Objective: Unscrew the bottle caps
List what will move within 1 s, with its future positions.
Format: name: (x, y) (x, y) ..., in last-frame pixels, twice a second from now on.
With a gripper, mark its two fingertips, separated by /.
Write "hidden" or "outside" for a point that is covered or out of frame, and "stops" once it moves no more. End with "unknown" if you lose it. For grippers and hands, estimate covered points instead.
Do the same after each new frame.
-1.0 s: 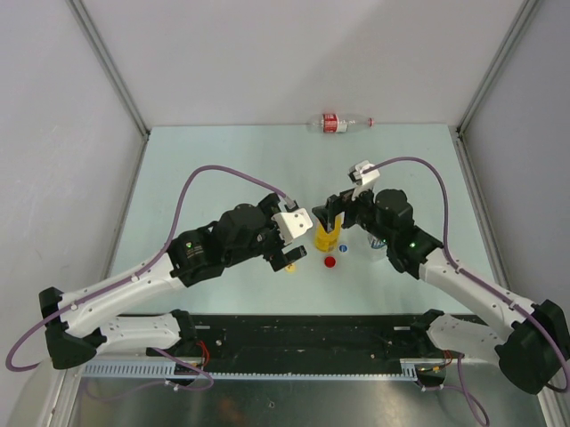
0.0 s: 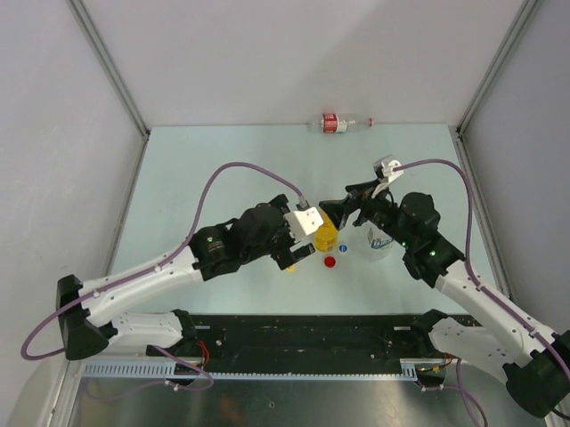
robot's left gripper: (282, 215)/(300, 246) (265, 210)/(289, 229) (236, 213)/(264, 219)
robot's right gripper: (321, 201)/(345, 187) (348, 190)/(373, 182) (377, 186)/(405, 189)

